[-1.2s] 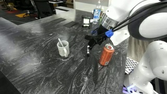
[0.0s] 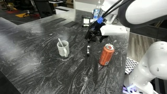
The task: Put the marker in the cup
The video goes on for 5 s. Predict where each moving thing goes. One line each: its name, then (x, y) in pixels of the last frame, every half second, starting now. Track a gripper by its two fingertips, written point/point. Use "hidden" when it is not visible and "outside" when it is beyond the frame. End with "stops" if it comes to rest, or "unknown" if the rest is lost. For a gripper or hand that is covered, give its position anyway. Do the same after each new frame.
gripper: (99, 41)/(89, 42) (96, 46)/(85, 46) (93, 49)/(82, 48) (91, 53)/(81, 52) (91, 51)/(81, 50) (91, 52)/(80, 51) (90, 51)/(80, 49) (91, 45)/(80, 42) (90, 50)/(80, 48) (89, 54)/(78, 53) (89, 53)/(79, 51)

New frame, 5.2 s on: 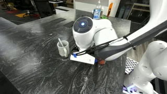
black and white marker: hidden hidden hidden hidden (79, 45) (74, 36) (69, 31) (66, 32) (65, 37) (65, 42) (64, 46)
gripper: (89, 54)/(79, 52) (89, 54)/(82, 52) (87, 53)/(85, 53) (85, 53)/(84, 53) (81, 50)/(79, 49) (73, 41)/(71, 39) (66, 31)/(64, 29) (63, 37)/(61, 35) (65, 43)/(63, 41) (65, 46)/(61, 41) (70, 49)/(60, 42)

